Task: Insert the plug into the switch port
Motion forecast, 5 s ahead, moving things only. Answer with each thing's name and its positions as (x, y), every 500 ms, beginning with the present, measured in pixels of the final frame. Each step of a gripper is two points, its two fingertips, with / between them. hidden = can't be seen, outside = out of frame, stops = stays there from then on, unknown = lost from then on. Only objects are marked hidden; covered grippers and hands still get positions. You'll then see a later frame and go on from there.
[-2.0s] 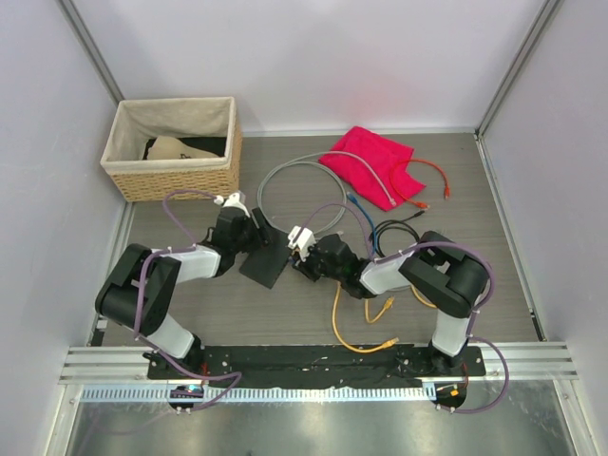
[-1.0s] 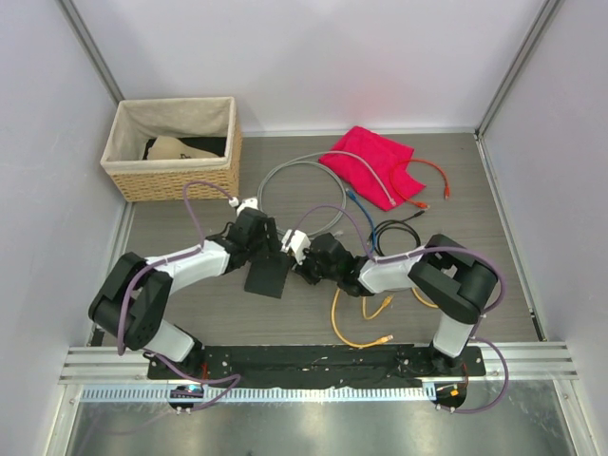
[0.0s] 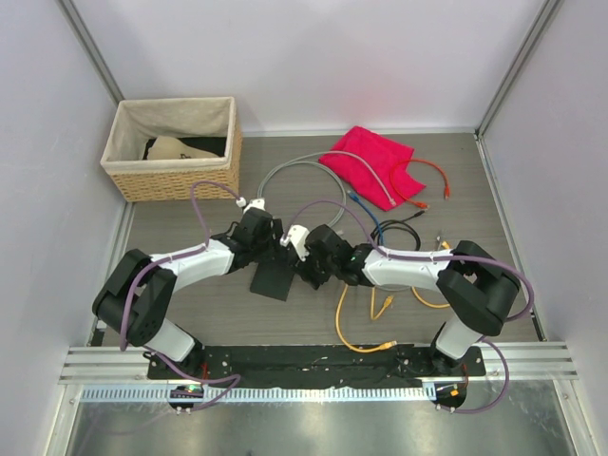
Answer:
robot's left gripper: (264, 255)/(286, 252) (264, 255)/(286, 252) (264, 255)/(286, 252) (265, 255)/(286, 252) (265, 255)/(287, 252) (263, 258)/(285, 255) (257, 267)/(281, 263) (250, 270)/(275, 266) stops
robot's right gripper: (304, 278)/(313, 264) (313, 276)/(318, 266) (308, 275)/(311, 266) (311, 271)/(311, 270) (310, 274)/(312, 267) (309, 273)/(310, 269) (309, 284)/(314, 274) (316, 286)/(319, 277) (318, 283)/(321, 275) (318, 277)/(321, 268) (319, 271)/(319, 271)

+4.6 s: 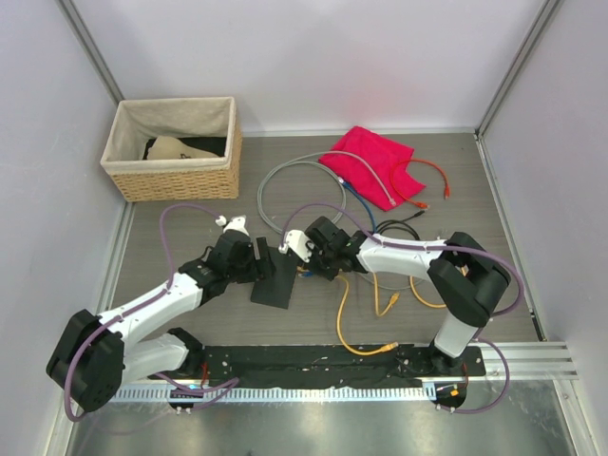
robot's left gripper: (249, 271)/(274, 267) (252, 271)/(277, 267) (263, 263)/(286, 259) (285, 251)/(299, 247) (298, 247)/(299, 247) (289, 250)/(289, 249) (288, 250)/(289, 249) (288, 253)/(289, 252) stops
robot's right gripper: (319, 274)/(321, 268) (318, 272)/(318, 272) (320, 265)/(320, 265) (310, 265)/(310, 265) (309, 266)/(309, 266) (305, 279)/(312, 266) (294, 266)/(302, 253) (286, 260)/(291, 249) (291, 267)/(295, 257) stops

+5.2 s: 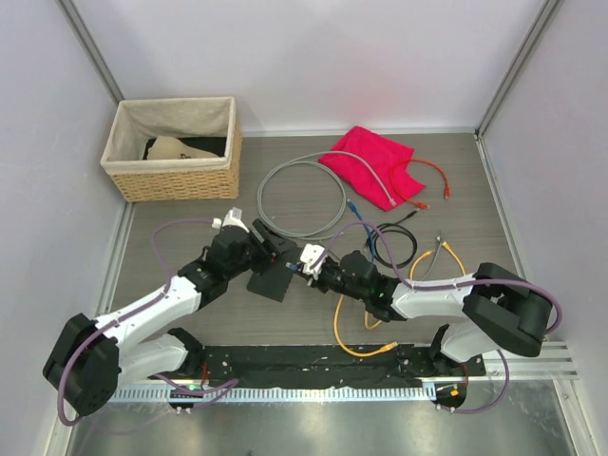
robot's left gripper: (281, 255)/(294, 242) (260, 252)/(287, 247) (262, 262)/(285, 259) (263, 260)/(285, 257) (263, 260)/(285, 257) (262, 260)/(284, 256) (262, 260)/(283, 254) (263, 258)/(285, 253) stops
robot's right gripper: (297, 268)/(298, 265) (309, 275)/(310, 273) (306, 275)/(307, 273) (306, 274)/(308, 272) (307, 271)/(308, 269) (307, 270)/(308, 268) (306, 272)/(308, 270) (306, 272)/(307, 270) (305, 270)/(307, 268) stops

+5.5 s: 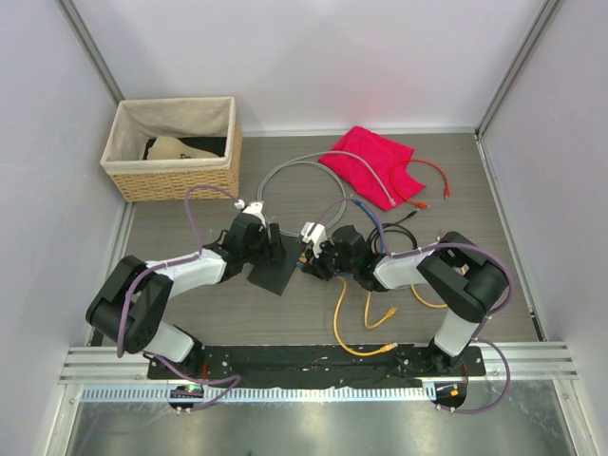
robot's left gripper: (266, 255)/(287, 255) (266, 255)/(286, 255) (263, 255)/(283, 255) (262, 257)/(283, 256) (266, 258)/(287, 256) (268, 257)/(288, 255) (268, 258)/(289, 255) (268, 258)/(289, 255) (264, 257)/(289, 252) (273, 246)/(293, 241) (274, 247)/(291, 243)
robot's right gripper: (302, 268)/(303, 265) (300, 266)/(302, 264) (297, 264)/(298, 261) (300, 264)/(302, 260) (305, 266)/(309, 258) (301, 261)/(307, 250) (317, 267)/(321, 258) (322, 269)/(325, 261) (324, 264)/(324, 264) (321, 266)/(322, 266) (319, 267)/(319, 267)

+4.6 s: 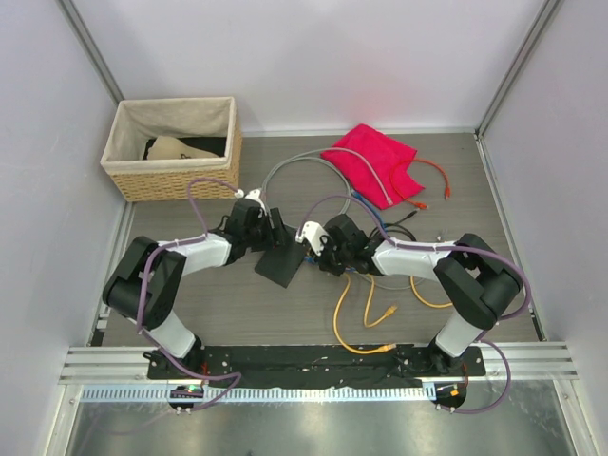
black network switch: (284, 256) (284, 256) (273, 264) stops
red network cable: (419, 180) (419, 180) (419, 180) (419, 180) (419, 180) (419, 182) (419, 182) (419, 183) (417, 192) (409, 176) (366, 195)
yellow network cable: (356, 288) (354, 290) (348, 297) stops
robot's left gripper: (274, 246)/(292, 242) (274, 247)/(291, 243) (260, 251)/(285, 246) (233, 258)/(265, 249) (221, 245)/(255, 244) (218, 250)/(252, 250) (217, 251)/(251, 251) (216, 251)/(250, 251) (217, 252)/(251, 251) (228, 253)/(260, 252) (275, 254)/(302, 256)
robot's right gripper: (321, 266)/(321, 266) (319, 267)/(319, 267) (308, 275)/(309, 272) (318, 230)/(336, 215) (395, 198)/(416, 195) (396, 192)/(404, 190) (395, 192)/(401, 191) (390, 193)/(395, 192) (393, 195)/(394, 194) (392, 170)/(393, 169) (340, 206)/(341, 206)

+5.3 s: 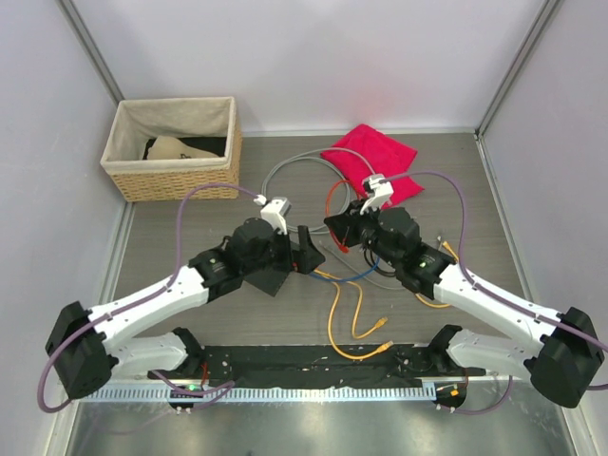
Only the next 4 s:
red network cable: (342, 207) (338, 207) (335, 207) (337, 229) (340, 259) (343, 289) (342, 294) stops
robot's left gripper: (297, 252)/(324, 257) (323, 245)/(342, 250) (337, 248)/(338, 249) (309, 253)/(311, 254) (309, 301)/(311, 303) (302, 299)/(315, 330) (284, 282)/(309, 312) (238, 255)/(272, 255) (233, 259)/(264, 254)
robot's right gripper: (328, 218)/(329, 218) (324, 220)/(325, 219) (327, 222)/(328, 221) (343, 227)/(361, 221) (354, 207)/(378, 199) (342, 237)/(361, 226) (326, 264)/(334, 251) (320, 273)/(324, 259) (316, 275)/(317, 261)

